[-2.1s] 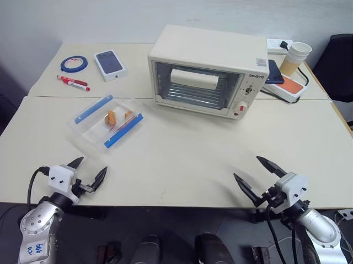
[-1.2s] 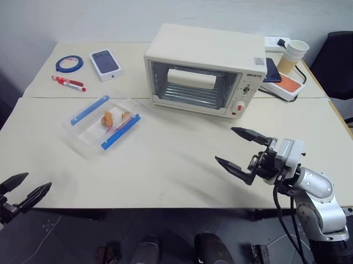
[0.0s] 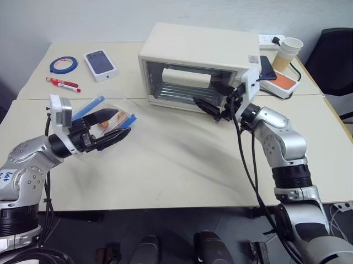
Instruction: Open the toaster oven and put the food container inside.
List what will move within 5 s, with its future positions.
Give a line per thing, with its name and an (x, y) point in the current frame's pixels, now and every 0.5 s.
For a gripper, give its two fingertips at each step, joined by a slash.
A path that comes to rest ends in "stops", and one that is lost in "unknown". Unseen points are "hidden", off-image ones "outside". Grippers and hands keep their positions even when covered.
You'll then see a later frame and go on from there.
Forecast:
clear food container with blue clips: (98, 125) (93, 126) (95, 125) (97, 125) (101, 123) (102, 123) (106, 122) (112, 122) (108, 123) (102, 124) (96, 119)
glass toaster oven door with white handle: (188, 86) (183, 89) (182, 97) (183, 105) (184, 115) (185, 122) (187, 125) (191, 127) (189, 126) (183, 126) (186, 126)
left gripper: (119, 111)/(131, 128) (117, 113)/(131, 129) (123, 88)/(130, 95) (142, 85)/(144, 87) (156, 105)/(158, 108) (164, 122)/(165, 125) (107, 143)/(118, 146) (10, 173)/(36, 176) (82, 125)/(83, 128) (96, 133)/(95, 136) (78, 126)/(79, 130)
right gripper: (211, 83)/(192, 98) (204, 89)/(188, 106) (199, 105)/(183, 125) (199, 117)/(185, 139) (220, 146)/(208, 169) (239, 154)/(225, 178) (230, 145)/(218, 171) (212, 139)/(202, 168) (212, 138)/(204, 169) (211, 141)/(202, 172) (214, 141)/(205, 172)

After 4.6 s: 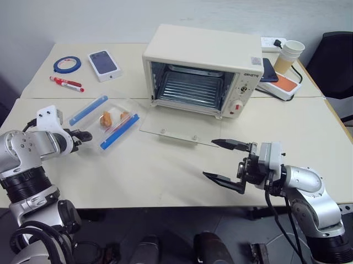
clear food container with blue clips: (102, 124) (94, 118) (105, 114) (134, 115) (163, 115) (187, 115) (194, 114) (189, 110) (187, 102) (189, 89) (190, 81)
glass toaster oven door with white handle: (183, 126) (187, 127) (192, 127) (190, 127) (187, 127) (186, 127) (192, 127) (188, 127) (184, 127) (182, 126) (181, 125)
left gripper: (92, 135)/(91, 138) (75, 124)/(76, 128) (79, 113)/(81, 119) (108, 103)/(110, 109) (137, 94)/(139, 99) (155, 96)/(157, 100) (144, 146)/(145, 148) (156, 135)/(157, 137) (165, 122)/(166, 124) (170, 106)/(172, 108) (172, 97)/(173, 100)
right gripper: (211, 141)/(202, 172) (215, 141)/(205, 172) (226, 140)/(215, 168) (232, 142)/(218, 170) (237, 144)/(221, 171) (237, 148)/(222, 171) (215, 153)/(211, 158) (208, 139)/(206, 142) (204, 126)/(203, 128) (208, 111)/(208, 114) (214, 108)/(214, 110)

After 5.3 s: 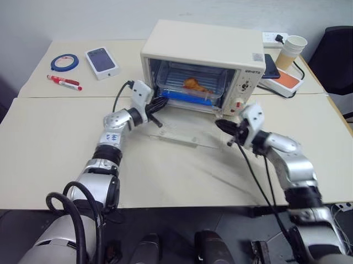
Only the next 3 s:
glass toaster oven door with white handle: (183, 125) (182, 123) (187, 105) (190, 85) (191, 86) (195, 87) (196, 87)
left gripper: (168, 97)/(169, 100) (142, 119)/(143, 121) (124, 126)/(125, 128) (122, 127)/(123, 129) (115, 145)/(116, 147) (108, 162)/(112, 168) (106, 161)/(115, 175)
right gripper: (216, 120)/(215, 123) (225, 142)/(224, 144) (217, 112)/(216, 114) (234, 99)/(231, 103) (240, 145)/(233, 159) (239, 158)/(228, 182) (239, 155)/(228, 179)

